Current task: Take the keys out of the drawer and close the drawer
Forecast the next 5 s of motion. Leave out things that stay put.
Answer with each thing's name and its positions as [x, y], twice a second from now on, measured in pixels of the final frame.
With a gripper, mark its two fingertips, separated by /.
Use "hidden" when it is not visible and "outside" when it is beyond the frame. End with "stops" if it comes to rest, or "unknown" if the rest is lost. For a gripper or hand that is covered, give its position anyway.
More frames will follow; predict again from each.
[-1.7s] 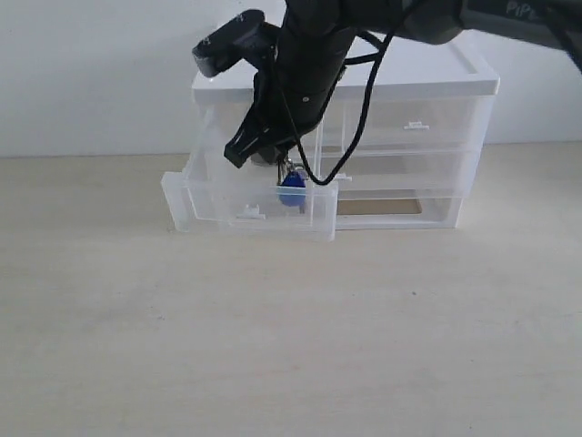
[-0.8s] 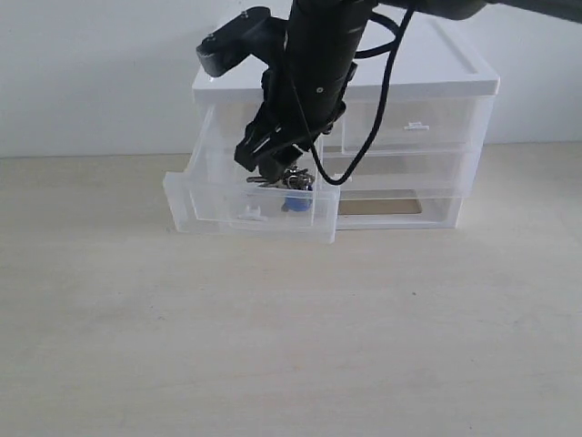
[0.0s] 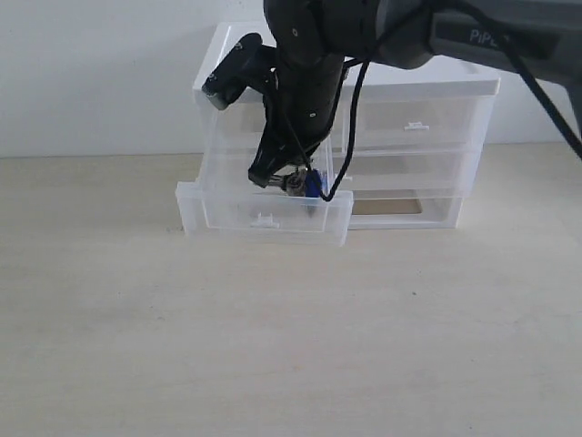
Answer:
keys with blue fob: [299, 182] [298, 181] [296, 179] [296, 179] [296, 179] [296, 178] [296, 178] [296, 178] [297, 180] [298, 181] [285, 174]
robot's right gripper: [299, 164]/[300, 163] [293, 133]/[293, 133] [277, 158]/[300, 131] [270, 157]/[294, 133] [257, 149]/[286, 128] [264, 161]/[298, 147] [244, 166]/[278, 157] [238, 165]/[272, 142] [258, 187]/[289, 163] [265, 195]/[286, 171] [243, 157]/[244, 156]

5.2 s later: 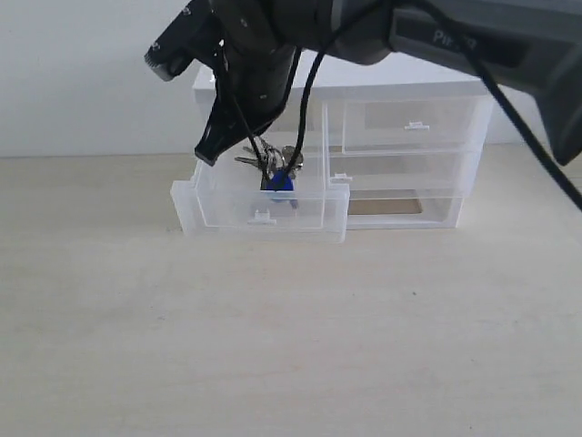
keys with blue fob: [276, 169] [276, 172] [277, 172] [277, 171] [276, 170] [277, 170] [280, 169] [265, 148] [280, 107] [369, 138] [442, 249]
robot's right gripper: [249, 130]/[249, 130] [256, 163]/[285, 130] [252, 171]/[275, 146] [267, 162]/[267, 162] [251, 131]/[251, 131] [242, 187]/[283, 144] [262, 171]/[275, 156] [232, 141]/[244, 123] [241, 69]/[257, 50] [318, 22]/[345, 2] [435, 210]/[461, 194]

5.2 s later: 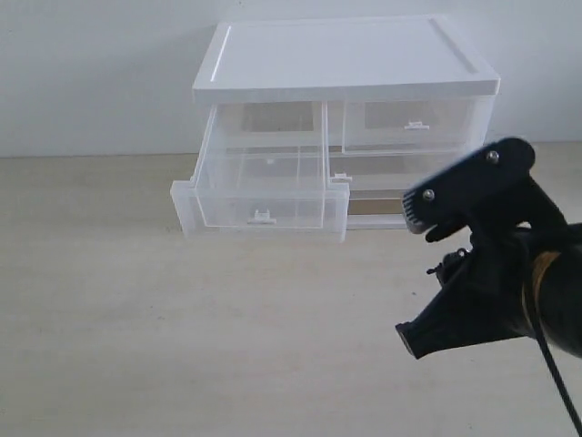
keys with blue fob: [468, 314] [446, 332] [397, 341] stops
small clear plastic drawer: [262, 184] [262, 184] [262, 184] [262, 184] [264, 175] [266, 166] [268, 157] [269, 136] [272, 125] stops
robot's right gripper: [447, 278]/[471, 264] [436, 309]/[457, 298] [416, 306]/[460, 283] [373, 283]/[373, 283] [299, 232]/[299, 232] [300, 181]/[300, 181] [294, 157]/[294, 157] [272, 128]/[272, 128] [295, 124]/[295, 124] [256, 89]/[256, 89] [439, 140]/[494, 120]

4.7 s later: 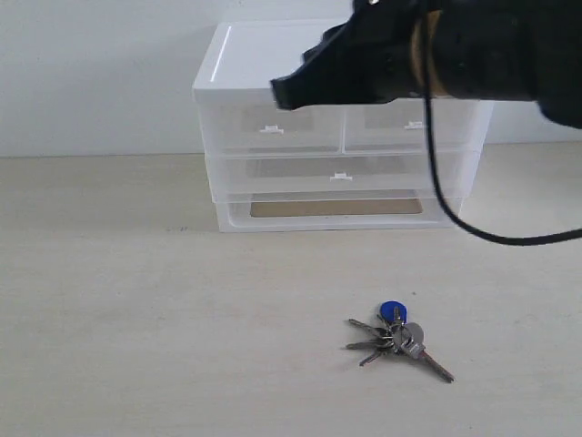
keys with blue fob: [397, 339] [397, 339] [397, 339] [402, 334] [370, 285] [369, 292] stops
robot's right gripper: [314, 58]/[314, 58] [421, 285]/[477, 260] [380, 357]/[425, 331] [380, 330]/[403, 319] [347, 268]/[366, 258] [352, 271]/[372, 260] [360, 213]/[367, 209] [444, 107]/[444, 107] outside outside outside

